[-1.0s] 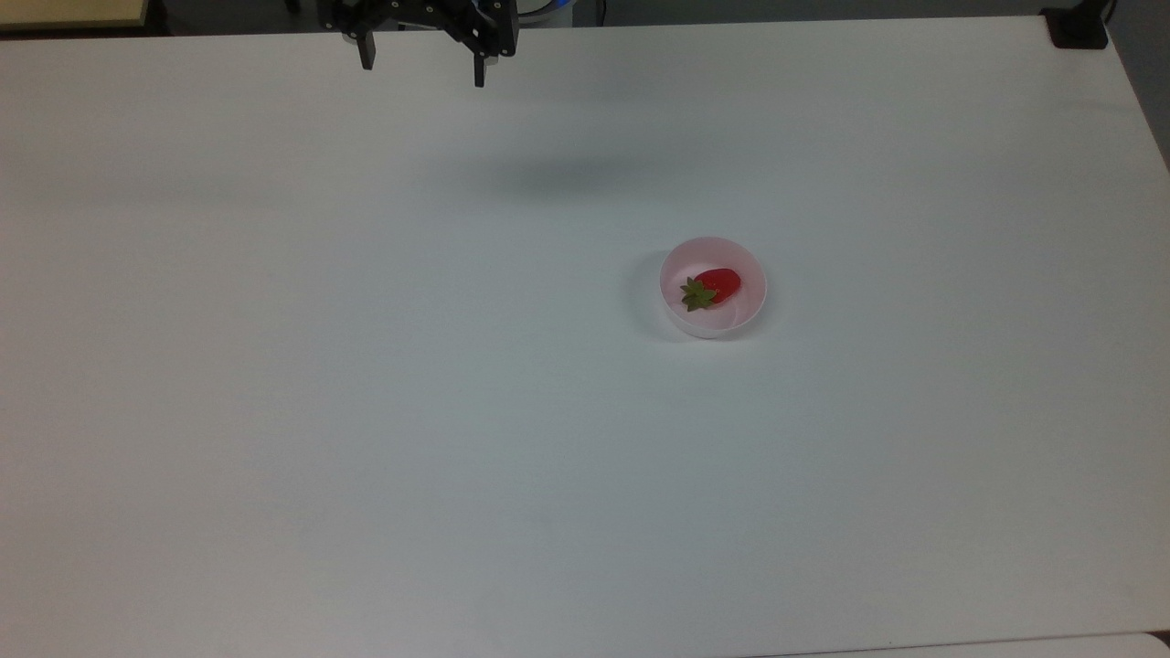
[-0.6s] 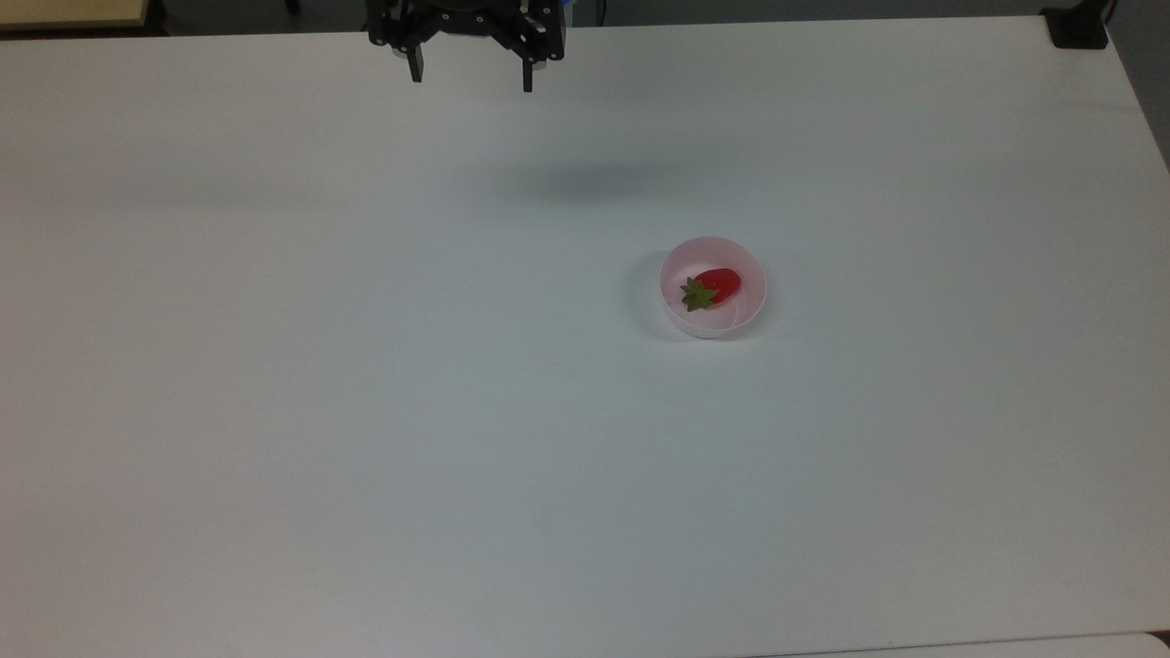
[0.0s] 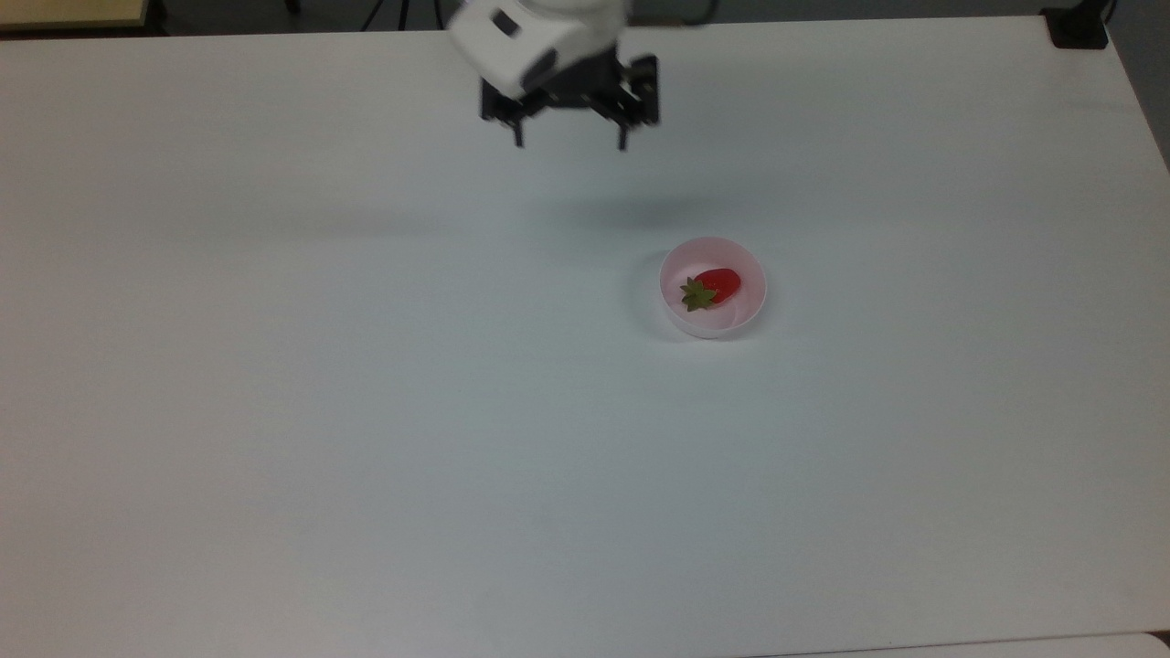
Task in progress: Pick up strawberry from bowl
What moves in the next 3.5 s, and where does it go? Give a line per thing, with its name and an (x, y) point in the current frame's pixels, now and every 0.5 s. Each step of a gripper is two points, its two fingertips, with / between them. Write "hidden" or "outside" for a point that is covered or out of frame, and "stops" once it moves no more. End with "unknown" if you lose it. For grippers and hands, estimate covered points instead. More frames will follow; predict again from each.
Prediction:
red toy strawberry: (711, 289) (711, 289) (711, 289) (709, 288) (708, 284) (711, 263) (540, 293) (476, 301)
gripper: (523, 137)/(616, 140) (639, 203)/(714, 216) (682, 250)/(746, 265) (682, 271)/(739, 287) (689, 284)/(723, 294) (705, 256)/(744, 265) (518, 291)/(558, 297) (436, 295)/(474, 302)

